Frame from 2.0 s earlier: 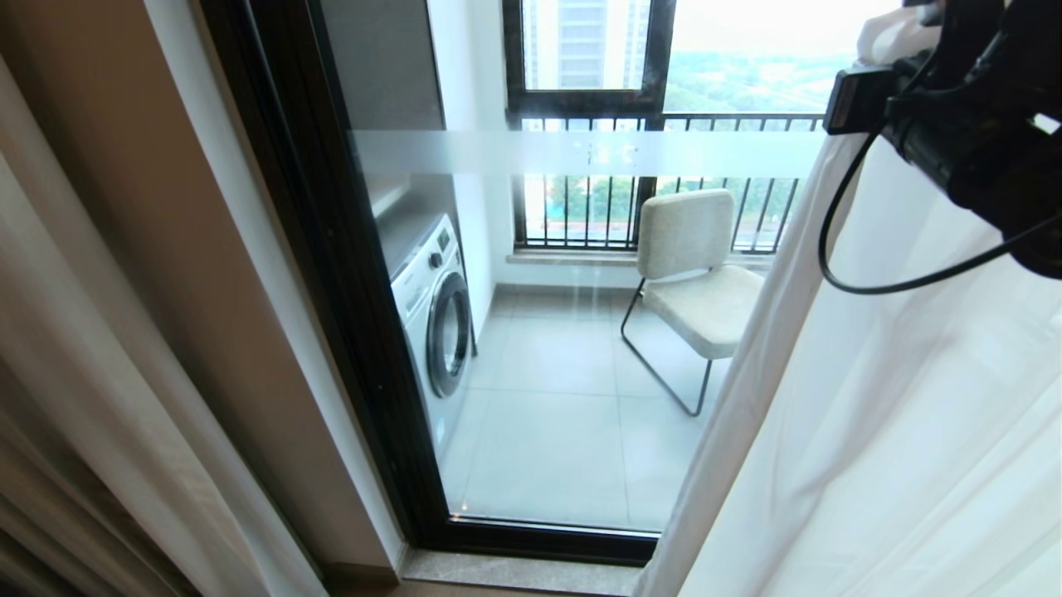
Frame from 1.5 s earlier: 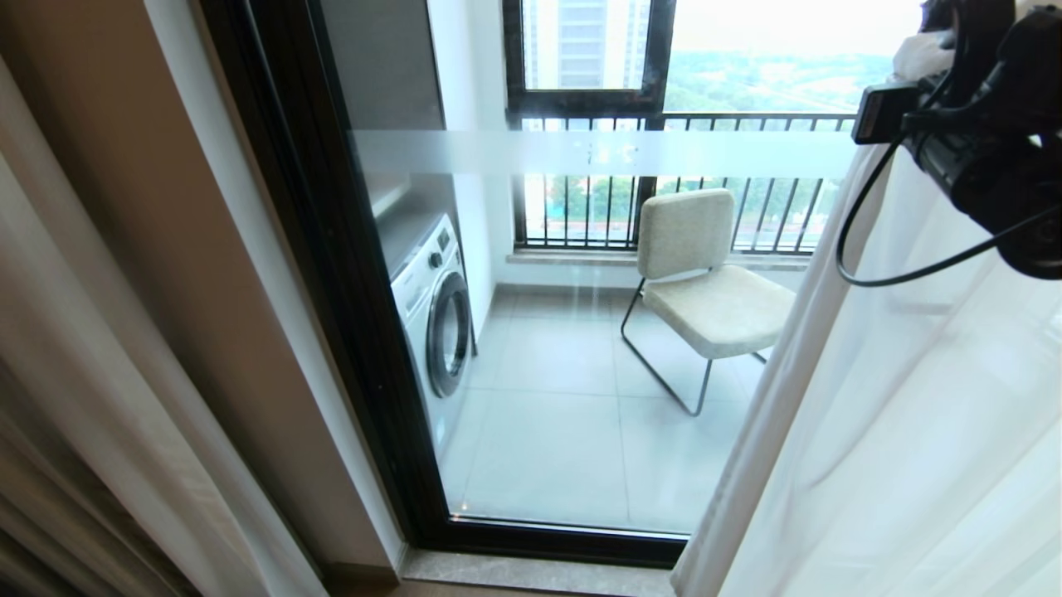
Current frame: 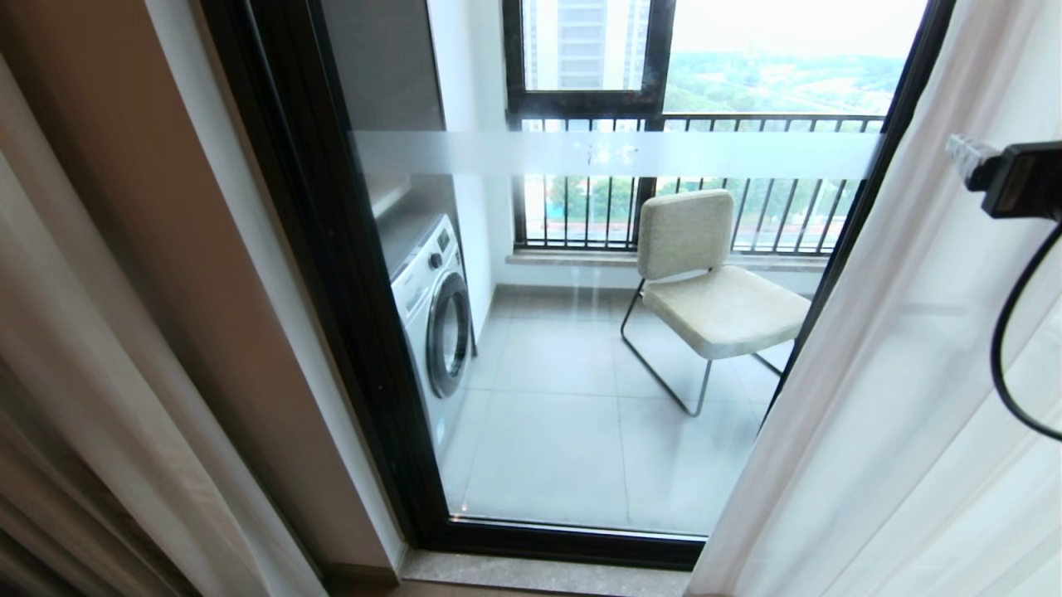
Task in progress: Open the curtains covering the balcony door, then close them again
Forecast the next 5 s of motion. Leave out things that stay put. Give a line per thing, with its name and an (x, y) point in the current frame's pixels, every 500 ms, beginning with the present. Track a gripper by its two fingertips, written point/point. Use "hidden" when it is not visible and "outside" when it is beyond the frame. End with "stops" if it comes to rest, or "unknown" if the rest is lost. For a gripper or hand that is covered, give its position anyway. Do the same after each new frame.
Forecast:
right gripper: (948, 146)/(956, 138) (976, 187)/(985, 178) (991, 220)/(1001, 210) (1025, 231)/(1035, 221) outside outside outside outside outside outside outside

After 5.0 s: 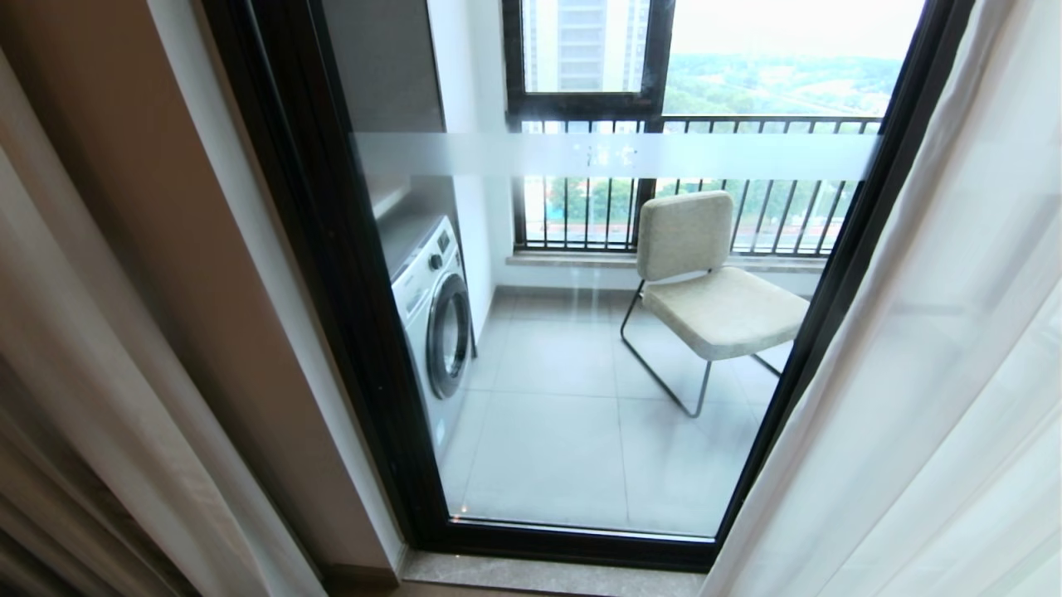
white sheer curtain: (943, 362) (943, 362) (944, 363) (945, 366) (960, 407) (974, 443) (973, 443) (968, 435) (981, 480) (994, 526) (996, 529)
white sheer curtain: (100, 423) (100, 423) (98, 424) (97, 426) (87, 452) (80, 472) (79, 475) (76, 481) (91, 448) (106, 414) (109, 406)

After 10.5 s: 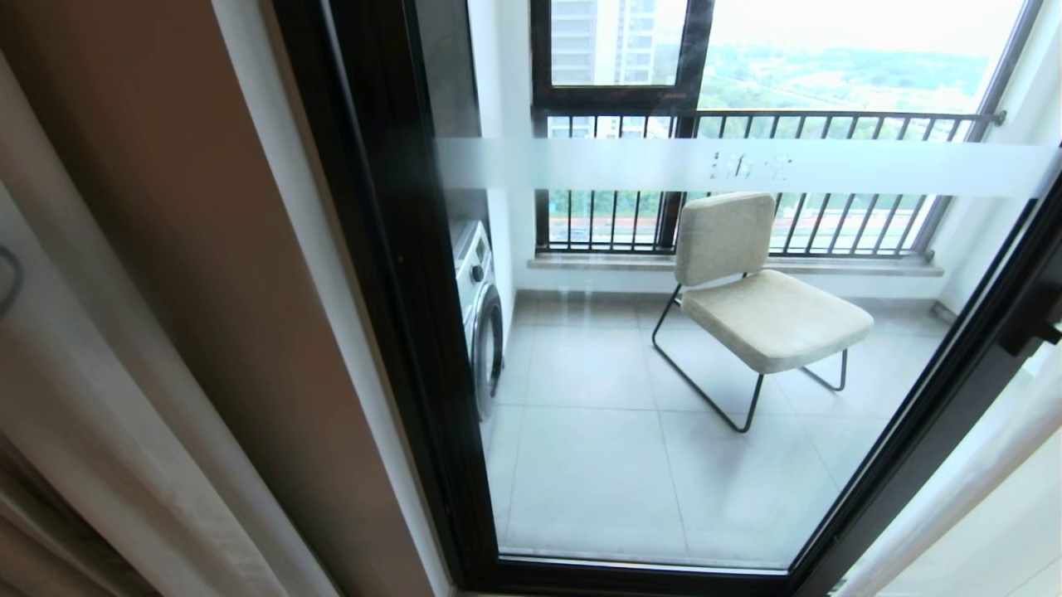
white sheer curtain: (109, 406) (109, 406) (110, 406) (111, 404) (115, 397) (124, 384) (140, 367) (151, 353) (161, 342) stops
left gripper: outside outside (22, 189)/(15, 180) (36, 184)/(30, 176) (67, 171)/(61, 163) (98, 153)/(91, 145) (149, 144)/(142, 135) (180, 142)/(174, 132) (202, 143)/(196, 133) (216, 143)/(210, 133) (223, 145)/(216, 135)

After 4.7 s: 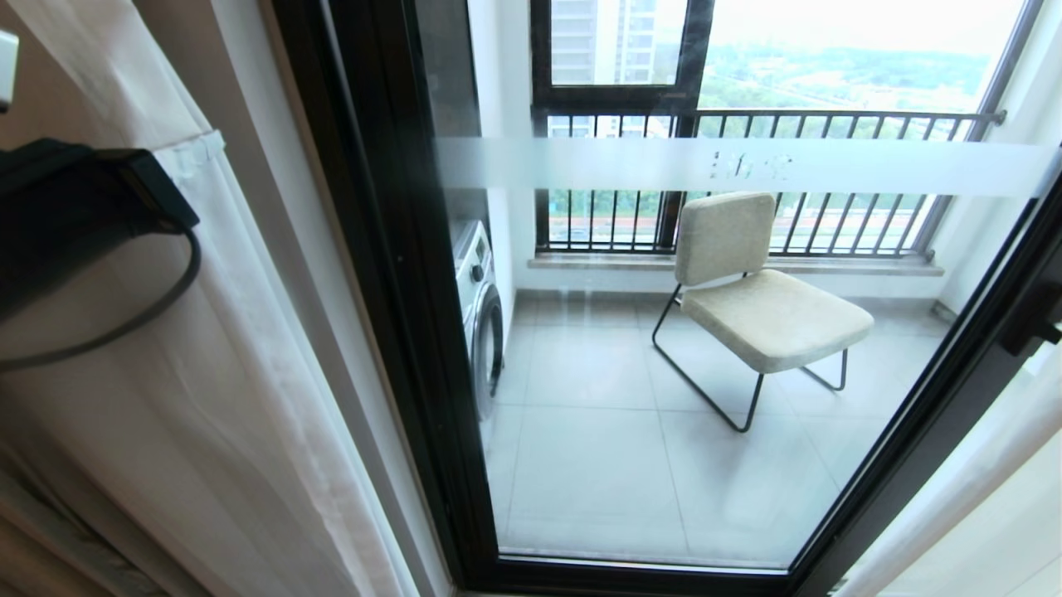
white sheer curtain: (996, 529) (995, 527) (986, 499) (970, 443) (947, 383) (920, 344) (882, 323) (832, 306) (780, 296) (740, 293) (707, 292)
left gripper: (221, 143)/(214, 133) (224, 147)/(218, 137) (231, 164)/(224, 154) (228, 164)/(221, 154) (233, 165)/(226, 155) (241, 166)/(234, 156) (241, 167)/(234, 157) (241, 168)/(234, 158) (243, 168)/(236, 158) (241, 171)/(234, 160) (236, 177)/(229, 165)

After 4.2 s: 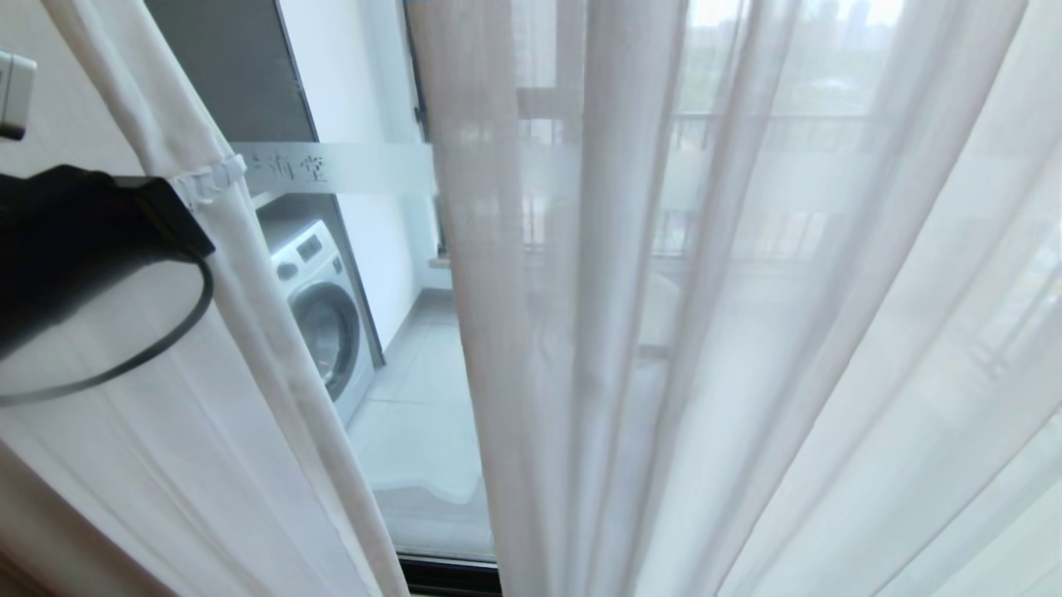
white sheer curtain: (760, 294) (727, 292) (694, 291) (664, 290) (664, 290) (664, 290) (664, 290) (663, 290) (667, 291) (694, 293) (724, 295)
white sheer curtain: (163, 340) (159, 341) (156, 342) (152, 343) (150, 343) (148, 343) (145, 343) (144, 343) (157, 339) (194, 324) (253, 307)
left gripper: (244, 168)/(237, 158) (239, 173)/(232, 162) (234, 179)/(227, 167) (228, 183)/(221, 170) (214, 164)/(208, 150) (201, 144)/(194, 131) (185, 122)/(178, 108) (152, 74)/(144, 58) (143, 28)/(133, 17) (220, 2)/(207, 0) (436, 2)/(425, 0)

